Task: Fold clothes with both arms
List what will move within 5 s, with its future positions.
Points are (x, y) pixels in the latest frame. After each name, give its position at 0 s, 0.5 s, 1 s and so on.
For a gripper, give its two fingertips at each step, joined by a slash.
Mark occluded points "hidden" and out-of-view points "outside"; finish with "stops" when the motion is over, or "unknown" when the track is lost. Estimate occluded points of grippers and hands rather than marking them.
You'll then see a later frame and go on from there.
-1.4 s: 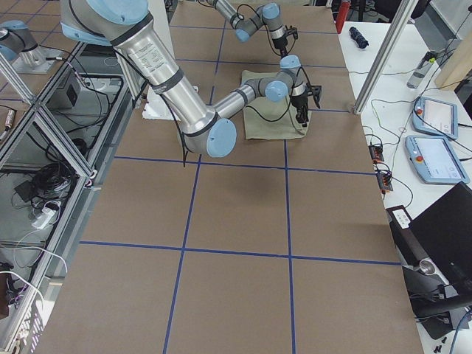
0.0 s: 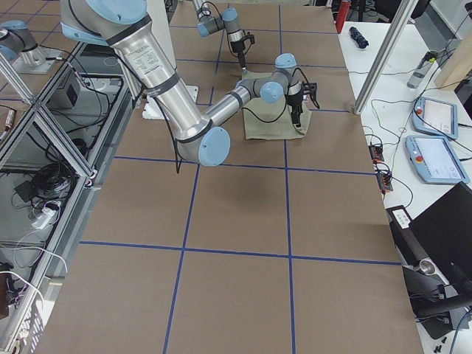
olive green shirt: (276, 105) (276, 105) (276, 104) (280, 101) (287, 96) (295, 90) (300, 87) stops
robot's left gripper: (244, 72)/(245, 76) (244, 75)/(245, 77) (247, 74)/(247, 75) (268, 64)/(269, 64) (303, 59)/(303, 59) (318, 58)/(318, 59) (311, 53)/(311, 59) (306, 53)/(306, 60) stops
robot's right gripper: (300, 114)/(299, 126) (300, 114)/(299, 127) (300, 113)/(299, 126) (300, 112)/(298, 125) (298, 111)/(297, 124) (294, 106)/(292, 119) (293, 96)/(291, 109) (289, 101)/(287, 111) (285, 106)/(284, 115) (285, 109)/(283, 115) (284, 111)/(284, 112)

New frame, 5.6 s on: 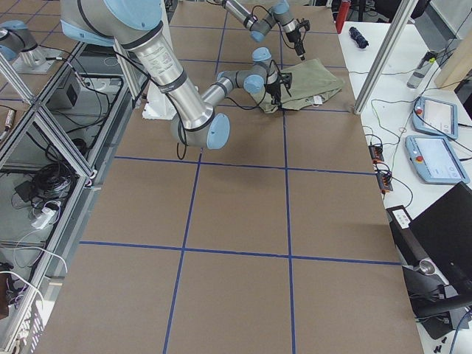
olive green shirt: (299, 86) (280, 97) (270, 102) (266, 104) stops
robot's right gripper: (278, 107)/(278, 107) (245, 107)/(245, 107) (230, 108)/(229, 110) (238, 100)/(238, 112) (238, 102)/(240, 112) (236, 109)/(238, 116) (236, 111)/(237, 116) (235, 111)/(237, 115) (235, 112)/(236, 115) (236, 113)/(236, 113) (237, 118)/(237, 118)

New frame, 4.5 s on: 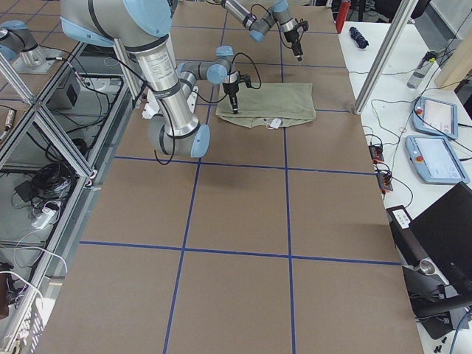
robot's right gripper: (236, 113)/(236, 113) (237, 117)/(237, 118) (234, 126)/(234, 126) (233, 120)/(234, 125) (231, 110)/(233, 120) (231, 116)/(232, 121) (230, 116)/(230, 116) (230, 116)/(230, 116) (228, 125)/(228, 125) (228, 122)/(228, 126) (233, 106)/(231, 120)

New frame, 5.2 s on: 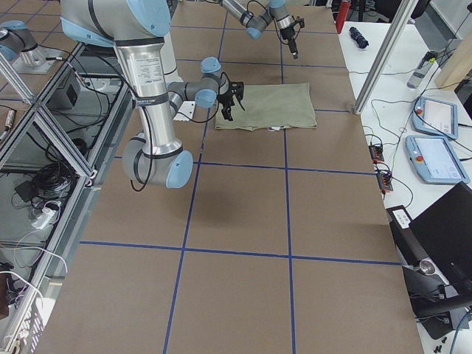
robot's left gripper: (282, 56)/(281, 58) (246, 58)/(247, 58) (229, 72)/(234, 71) (224, 82)/(230, 80) (220, 84)/(225, 83) (218, 86)/(223, 86) (218, 88)/(223, 87) stops
robot's right gripper: (235, 103)/(231, 119) (238, 105)/(233, 121) (241, 106)/(235, 122) (242, 106)/(235, 122) (242, 106)/(235, 122) (242, 106)/(235, 122) (241, 106)/(235, 122) (240, 106)/(234, 122) (232, 104)/(223, 118) (227, 110)/(217, 122) (227, 111)/(218, 123)

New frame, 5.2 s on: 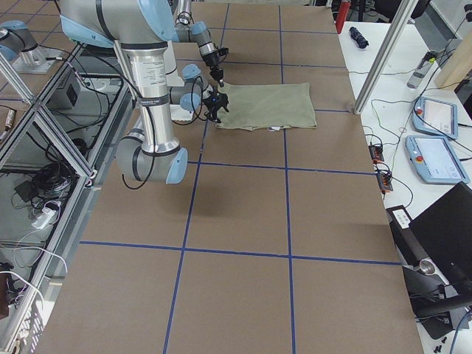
olive green shirt: (266, 106) (262, 103) (259, 100) (251, 97) (244, 95) (248, 97) (251, 99) (254, 100) (255, 101) stops
robot's left gripper: (222, 88)/(222, 88) (222, 88)/(222, 88) (221, 78)/(221, 78) (211, 50)/(212, 50) (224, 56)/(224, 56) (247, 69)/(247, 69) (262, 69)/(263, 69) (267, 77)/(267, 77) (268, 79)/(268, 79) (269, 74)/(271, 78) (271, 67)/(272, 72)
robot's right gripper: (228, 112)/(219, 122) (226, 115)/(225, 116) (226, 104)/(225, 105) (216, 84)/(216, 85) (230, 88)/(230, 89) (246, 95)/(246, 96) (255, 99)/(254, 100) (263, 102)/(262, 103) (269, 104)/(268, 105) (275, 100)/(270, 109) (267, 95)/(260, 107)

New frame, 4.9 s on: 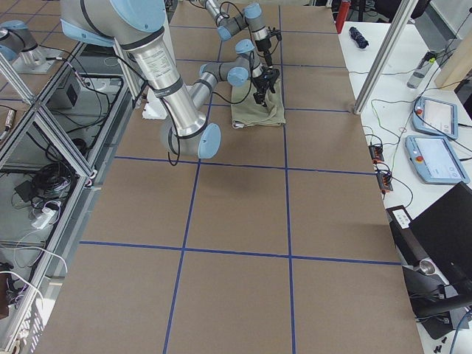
robot's left gripper: (271, 67)/(272, 72) (271, 66)/(272, 72) (271, 66)/(272, 72) (271, 66)/(272, 72) (271, 66)/(272, 72) (271, 66)/(272, 72) (271, 66)/(272, 72) (270, 67)/(271, 73) (273, 75)/(277, 79) (279, 81)/(282, 83) (279, 83)/(282, 84)
robot's right gripper: (270, 94)/(262, 106) (266, 97)/(260, 109) (276, 100)/(270, 111) (277, 103)/(272, 112) (277, 104)/(275, 107) (279, 109)/(279, 109) (282, 113)/(282, 113) (284, 113)/(283, 115) (287, 101)/(282, 110) stops

